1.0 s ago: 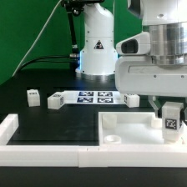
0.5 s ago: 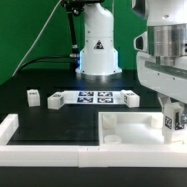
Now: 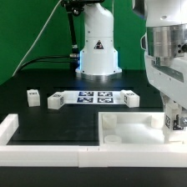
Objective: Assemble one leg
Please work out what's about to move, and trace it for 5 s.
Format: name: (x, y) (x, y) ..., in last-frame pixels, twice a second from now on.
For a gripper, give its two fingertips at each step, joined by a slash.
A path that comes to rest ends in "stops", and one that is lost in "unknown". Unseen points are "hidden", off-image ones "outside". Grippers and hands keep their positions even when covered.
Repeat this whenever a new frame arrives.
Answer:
gripper: (170, 115)/(182, 124) (164, 113)/outside (159, 116)/outside (161, 118)/outside (168, 118)/(185, 117) (168, 117)/(184, 120) (174, 116)/(183, 121) (176, 116)/(182, 122) (167, 114)/outside (160, 116)/outside (159, 118)/outside

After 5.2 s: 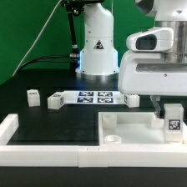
gripper: (163, 118)/(185, 119) (165, 118)/(182, 120) (166, 118)/(178, 122) (168, 117)/(172, 122) (167, 115)/(178, 125) (159, 117)/outside (159, 120)/outside (165, 120)/(185, 120) (167, 120)/(184, 120) (167, 118)/(181, 122) (171, 117)/(178, 123)

